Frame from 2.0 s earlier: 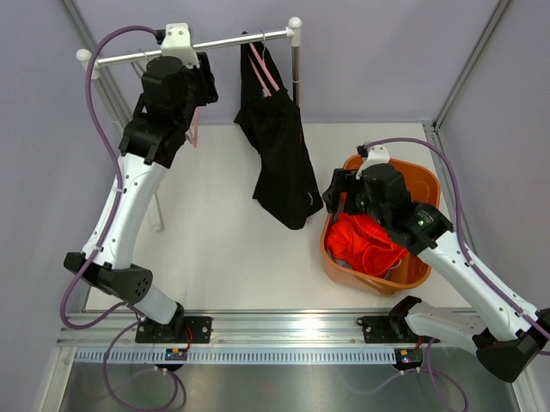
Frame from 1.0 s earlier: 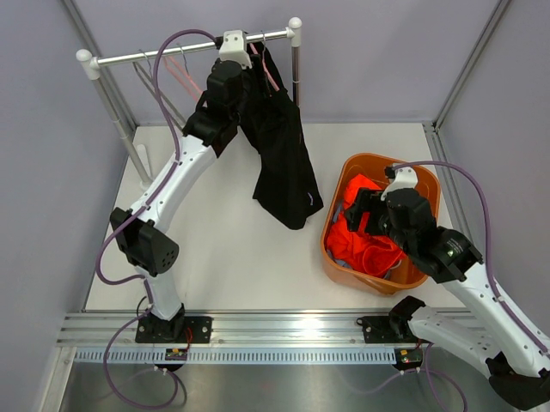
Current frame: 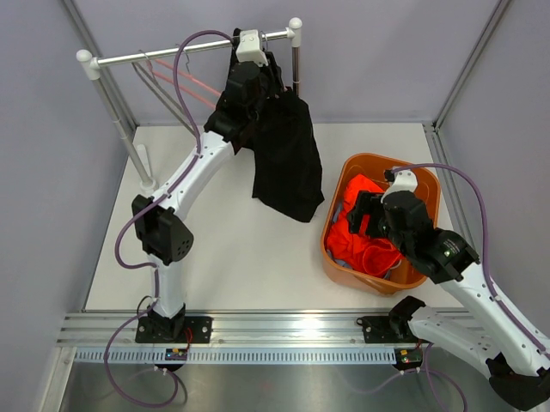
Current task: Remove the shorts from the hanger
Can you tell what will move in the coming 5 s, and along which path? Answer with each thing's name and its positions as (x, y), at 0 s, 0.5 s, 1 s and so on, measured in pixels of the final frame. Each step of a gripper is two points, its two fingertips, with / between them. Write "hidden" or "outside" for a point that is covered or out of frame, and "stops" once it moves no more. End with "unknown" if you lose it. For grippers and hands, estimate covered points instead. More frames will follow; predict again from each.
black shorts: (280, 137) (273, 133) (272, 136) (272, 135) (271, 133) (271, 134) (271, 138) (271, 139) (270, 135) (271, 131) (269, 130)
robot's left gripper: (267, 70)/(278, 69) (267, 70)/(271, 70) (267, 60)/(273, 60) (271, 62)/(275, 61) (275, 63)/(275, 63) (276, 62)/(276, 62) (262, 55)/(272, 55) (260, 58)/(279, 58) (267, 70)/(285, 70) (274, 71)/(274, 71) (269, 69)/(269, 69)

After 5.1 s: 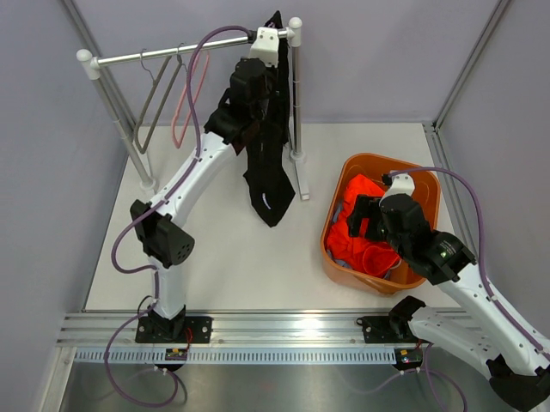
black shorts: (268, 130) (256, 146) (244, 181) (241, 222) (241, 230) (239, 231) (237, 235) (235, 236) (235, 238) (236, 246) (242, 242)
pink hanger: (270, 68) (262, 93) (255, 133) (254, 176) (259, 187) (254, 189) (249, 194) (245, 195) (244, 185) (239, 167) (230, 150)
robot's left gripper: (265, 68)/(265, 68) (255, 85)/(255, 85) (252, 128)/(252, 128) (250, 173)/(250, 173) (256, 185)/(257, 185) (246, 188)/(246, 188) (240, 202)/(241, 202) (233, 206)/(233, 206) (233, 201)/(233, 201) (227, 183)/(227, 183) (225, 162)/(226, 162)
robot's right gripper: (348, 219)/(378, 219) (345, 215)/(374, 215) (328, 194)/(358, 193) (297, 177)/(323, 175) (282, 176)/(306, 174) (291, 173)/(293, 173) (294, 169)/(295, 169) (297, 166)/(299, 166) (296, 173)/(298, 173) (267, 197)/(269, 197) (237, 242)/(238, 241)

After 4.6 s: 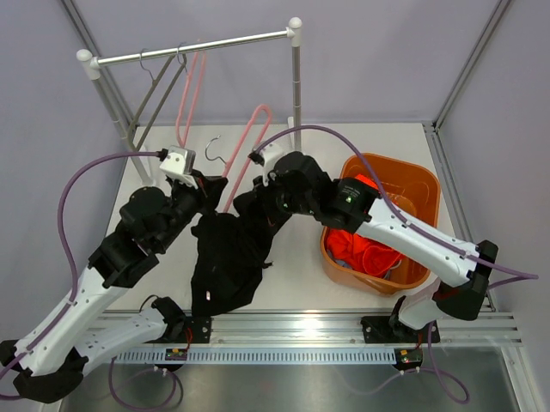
black shorts: (235, 249) (244, 239) (253, 229) (368, 125) (419, 145) (419, 179) (407, 187) (390, 199) (384, 198) (379, 199) (375, 200)
pink hanger: (237, 163) (228, 145) (219, 127) (210, 144) (213, 150) (216, 153) (218, 155) (224, 158) (230, 158) (235, 134) (236, 104)
robot's left gripper: (226, 178)/(226, 178) (226, 150)/(226, 150) (215, 122)/(215, 122) (204, 148)/(204, 148) (210, 153)/(210, 153) (211, 155)/(211, 155) (213, 156)/(214, 156) (219, 158)/(219, 158) (226, 157)/(226, 157) (239, 138)/(239, 138) (231, 94)/(231, 94)
robot's right gripper: (253, 211)/(254, 210) (236, 242)/(237, 240) (254, 179)/(255, 178) (422, 50)/(425, 50) (527, 66)/(529, 67) (446, 56)/(449, 56) (443, 94)/(445, 94) (355, 210)/(356, 211) (342, 205)/(344, 207) (349, 186)/(362, 195) (355, 185)/(371, 193)

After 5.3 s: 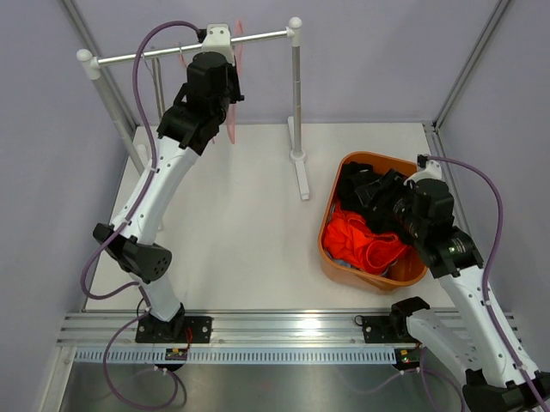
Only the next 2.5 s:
pink hanger: (234, 82) (235, 66) (235, 65) (237, 68) (233, 83) (233, 86)
second pink hanger: (194, 91) (193, 85) (192, 79) (194, 85) hidden hidden
robot's left gripper: (231, 79)/(231, 79) (231, 64)/(231, 64) (230, 64)/(231, 64) (229, 74)/(236, 73) (220, 69)/(232, 68) (221, 72)/(243, 72)
robot's right gripper: (358, 189)/(374, 196) (361, 193)/(379, 198) (359, 194)/(377, 200) (359, 196)/(377, 202) (360, 198)/(377, 204) (358, 191)/(385, 198)

